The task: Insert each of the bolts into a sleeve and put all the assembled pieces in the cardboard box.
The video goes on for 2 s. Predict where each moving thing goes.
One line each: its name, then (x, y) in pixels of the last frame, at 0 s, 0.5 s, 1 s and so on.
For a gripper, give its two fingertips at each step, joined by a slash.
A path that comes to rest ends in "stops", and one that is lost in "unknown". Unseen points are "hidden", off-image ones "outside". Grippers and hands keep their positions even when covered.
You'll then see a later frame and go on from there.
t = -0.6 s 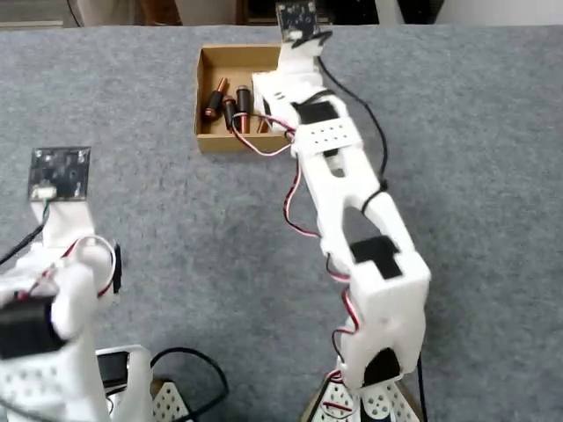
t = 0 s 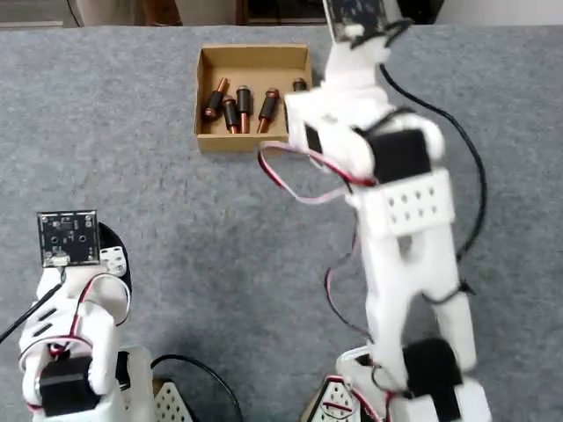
left gripper: (96, 224)/(88, 227) (118, 254)/(111, 255) (132, 281)/(125, 281) stops
right gripper: (309, 119)/(338, 115) (326, 178)/(350, 180) (323, 215)/(340, 219) (323, 237)/(334, 238) (328, 272)/(336, 271)

